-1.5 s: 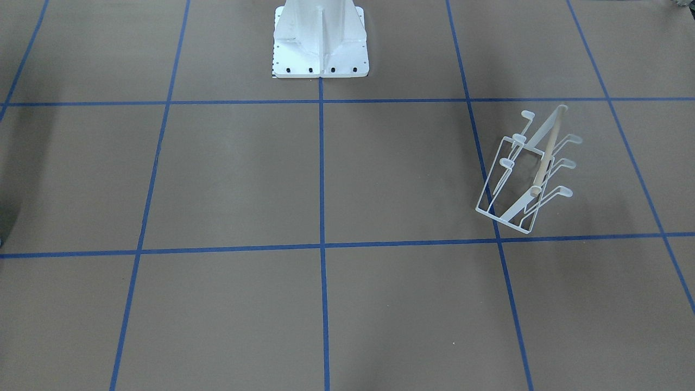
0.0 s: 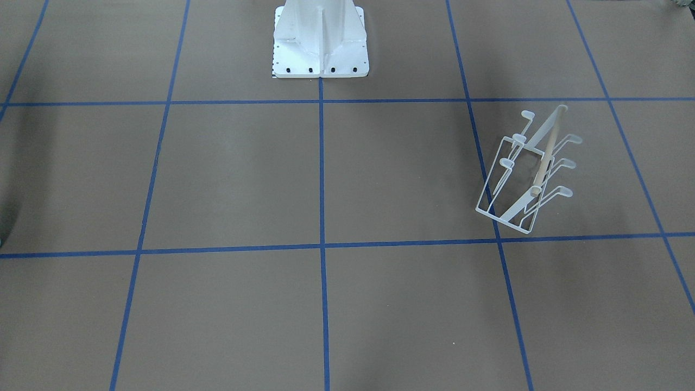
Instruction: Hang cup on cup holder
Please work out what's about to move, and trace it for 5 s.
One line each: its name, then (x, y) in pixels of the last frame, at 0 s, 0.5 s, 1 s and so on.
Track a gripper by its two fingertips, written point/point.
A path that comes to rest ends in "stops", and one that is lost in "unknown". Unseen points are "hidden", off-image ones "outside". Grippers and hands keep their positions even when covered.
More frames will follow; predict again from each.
light blue cup: hidden hidden hidden hidden hidden hidden hidden hidden hidden (7, 220) (33, 181)
robot's right gripper: outside outside outside outside outside outside outside outside outside outside (3, 183)/(2, 184)

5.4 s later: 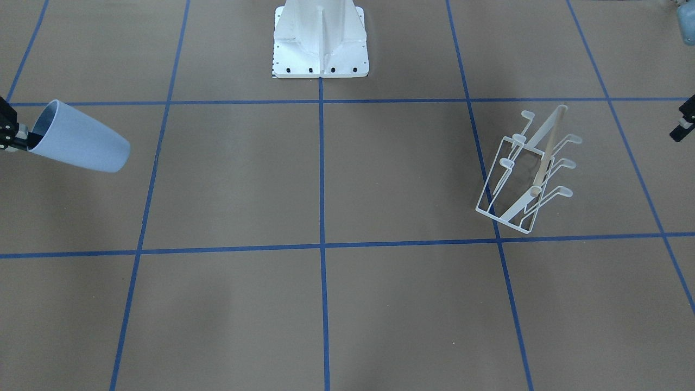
light blue cup: (79, 138) (113, 98) (129, 104) (144, 116) (161, 124) (180, 123) (200, 123) (237, 70) (256, 36) (269, 11) (273, 2)
robot's left gripper: outside/(675, 140) (637, 155)/(608, 144) (615, 156)/(586, 143) (606, 156)/(577, 143) (602, 158)/(572, 145) (600, 159)/(570, 145) (552, 156)/(524, 139) (454, 134)/(424, 112) (381, 95)/(361, 59) (345, 52)/(340, 10) (329, 40)/(329, 0)
robot's right gripper: (53, 143)/(52, 145) (82, 107)/(80, 109) (132, 84)/(131, 87) (136, 108)/(135, 111) (112, 153)/(111, 155) (108, 166)/(106, 168) (183, 123)/(182, 125) (221, 74)/(221, 76) (246, 32)/(245, 35) (254, 15)/(254, 18) (257, 3)/(258, 6)

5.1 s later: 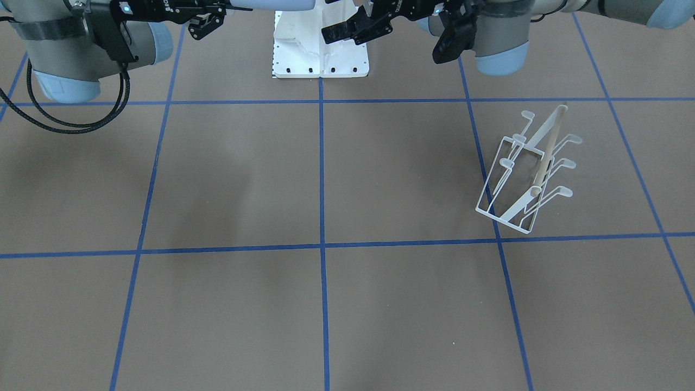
light blue cup: (274, 0) (275, 0) (275, 0) (276, 0) (276, 0) (276, 0) (276, 0) (276, 0) (282, 5) (294, 15) (308, 25)
robot's left gripper: (326, 39)/(325, 0) (311, 22)/outside (307, 4)/outside (307, 7)/outside (303, 4)/outside (302, 2)/outside (304, 3)/outside (304, 1)/outside outside outside (344, 37)/(339, 12)
robot's right gripper: (258, 1)/(258, 3) outside/(260, 3) (260, 1)/(260, 3) outside outside outside outside/(256, 0) (255, 0)/(256, 3) outside/(256, 11) outside/(232, 39) (144, 66)/(146, 115)

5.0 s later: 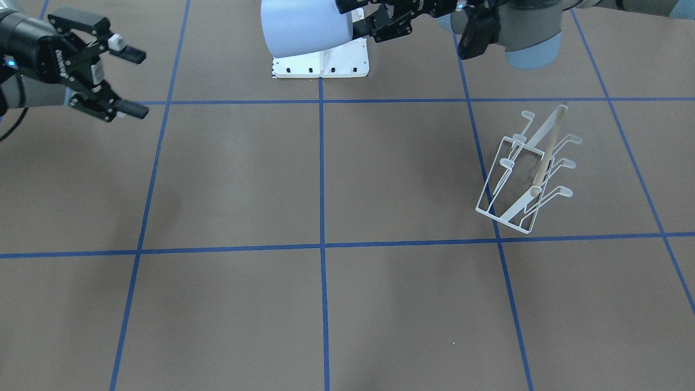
light blue cup: (306, 24) (377, 55) (447, 87) (497, 111) (526, 129) (526, 138) (520, 145) (513, 154) (504, 165) (495, 175) (493, 177)
robot's left gripper: (342, 36)/(338, 10) (428, 81)/(412, 60) (517, 93)/(493, 77) (570, 94)/(536, 87) (562, 115)/(527, 113) (557, 133)/(523, 133) (545, 138)/(512, 138) (540, 150)/(508, 150) (539, 161)/(508, 162) (546, 160)/(502, 160) (598, 156)/(549, 154)
robot's right gripper: (147, 63)/(149, 113) (6, 160)/outside outside outside outside outside outside outside outside outside outside

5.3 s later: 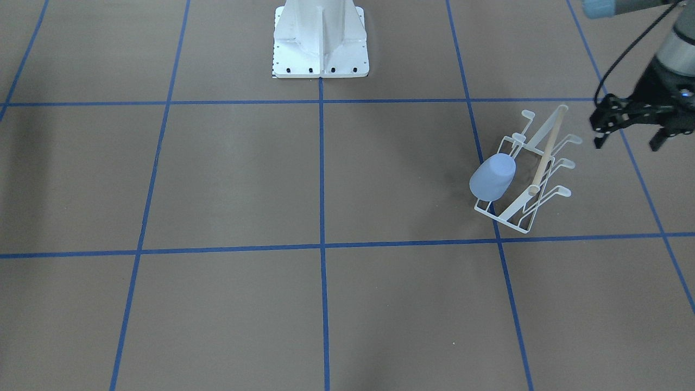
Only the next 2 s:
robot's left gripper: (669, 145)/(617, 142) outside/(690, 132) outside outside outside

